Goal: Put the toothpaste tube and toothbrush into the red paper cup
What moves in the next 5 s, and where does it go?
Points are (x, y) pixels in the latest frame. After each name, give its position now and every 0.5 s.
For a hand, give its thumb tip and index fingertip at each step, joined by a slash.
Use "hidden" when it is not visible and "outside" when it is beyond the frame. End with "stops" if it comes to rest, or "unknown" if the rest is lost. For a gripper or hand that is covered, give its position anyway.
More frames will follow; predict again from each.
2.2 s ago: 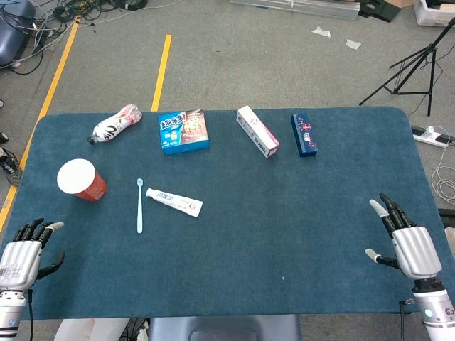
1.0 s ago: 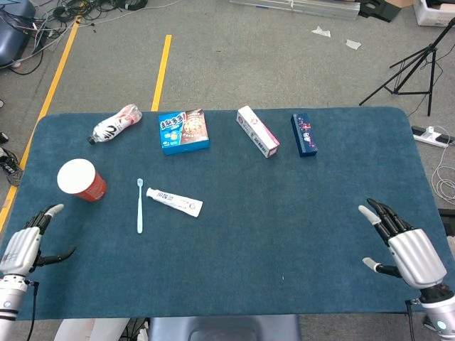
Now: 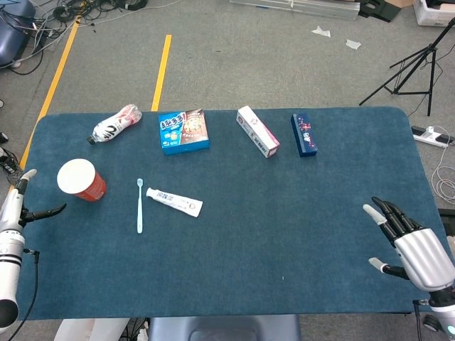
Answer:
red paper cup: (81, 180) (81, 180) (81, 180) (81, 180) (81, 180) (83, 181) (86, 181) stops
left robot hand: (66, 205)/(36, 170) (62, 196)/(31, 167) (62, 190)/(32, 166) (71, 188)/(44, 166) (85, 186)/(59, 166) (91, 187)/(65, 166) (95, 188)/(70, 168) (100, 192)/(76, 173) (97, 193)/(73, 174) (86, 190)/(60, 167) (85, 194)/(58, 159)

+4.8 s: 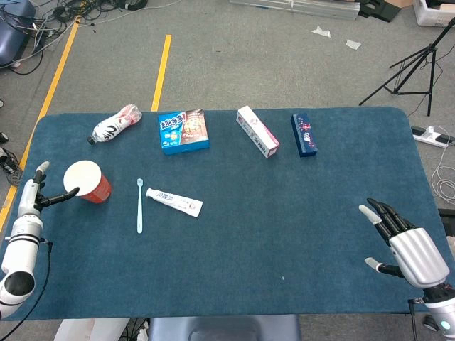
left robot hand: (79, 189)/(48, 163) (98, 202)/(79, 162) (127, 217)/(128, 183) (140, 219)/(144, 181) (152, 217)/(159, 186) (164, 218)/(176, 190) (169, 216)/(181, 190) (165, 213)/(178, 191) stops
right robot hand: (365, 259)/(360, 206) (367, 259)/(361, 206) (372, 258)/(366, 205) (373, 259)/(369, 205) (375, 258)/(372, 205) (379, 257)/(377, 203) (381, 257)/(379, 203) (379, 257)/(377, 203) stops

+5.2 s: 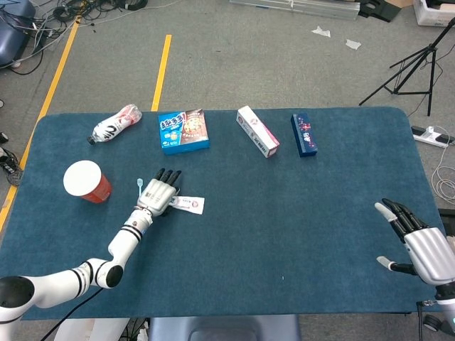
white toothpaste tube: (177, 202) (174, 199) (172, 196) (170, 193) (166, 189) (156, 180) (136, 168) (109, 160) (83, 160) (63, 162) (57, 171)
left robot hand: (166, 214)/(178, 193) (163, 211)/(175, 190) (161, 209)/(173, 187) (161, 207)/(172, 184) (159, 203)/(169, 180) (150, 195)/(159, 171) (130, 183)/(138, 159) (103, 176)/(109, 151) (77, 175)/(81, 150) (55, 179)/(58, 152) (51, 187)/(54, 161)
right robot hand: (378, 258)/(375, 204) (376, 258)/(374, 204) (375, 258)/(372, 204) (373, 258)/(370, 204) (371, 258)/(367, 204) (370, 257)/(366, 204) (371, 258)/(367, 204) (370, 259)/(364, 205) (366, 261)/(359, 207) (363, 261)/(356, 208) (362, 261)/(355, 208)

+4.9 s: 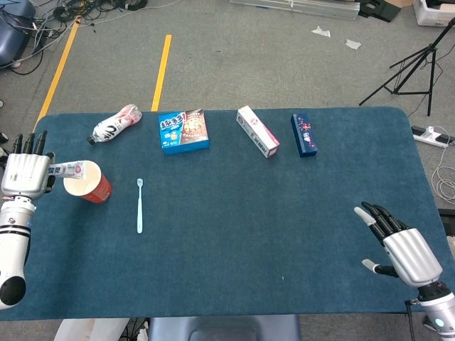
white toothpaste tube: (57, 170) (61, 175) (70, 175) (74, 177) stops
left robot hand: (50, 186)/(53, 160) (55, 190)/(58, 165) (65, 189)/(68, 165) (73, 190)/(75, 167) (70, 193)/(73, 170) (73, 195)/(76, 171) (73, 196)/(75, 172) (74, 195)/(76, 171) (76, 195)/(78, 171) stops

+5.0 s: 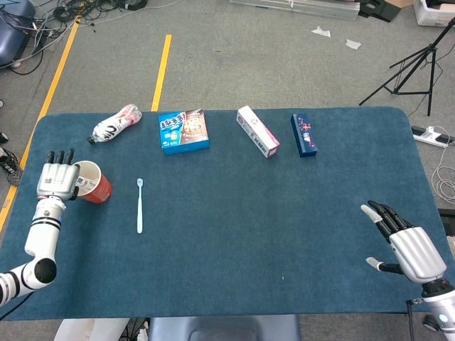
left robot hand: (76, 194)/(79, 168) (80, 194)/(83, 167) (94, 198)/(99, 167) (110, 215)/(116, 183) (106, 233)/(116, 205) (101, 241)/(115, 216) (107, 244)/(122, 220) (114, 246)/(129, 222) (117, 246)/(131, 223) (120, 246)/(134, 224) (125, 246)/(137, 224)
right robot hand: (367, 259)/(362, 206) (366, 259)/(361, 206) (367, 259)/(362, 206) (370, 258)/(365, 205) (373, 255)/(368, 201) (375, 254)/(371, 200) (376, 254)/(372, 201) stops

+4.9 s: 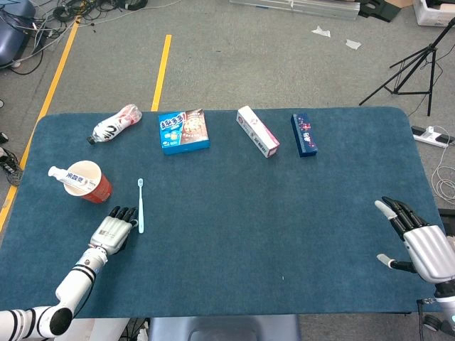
left robot hand: (124, 246)/(136, 224) (129, 245)/(141, 223) (130, 244)/(145, 220) (128, 245)/(143, 221) (132, 246)/(147, 222) (136, 245)/(151, 221) (141, 243)/(156, 220) (144, 241)/(160, 217) (147, 238)/(163, 212) (148, 238)/(165, 207) (148, 227)/(154, 206)

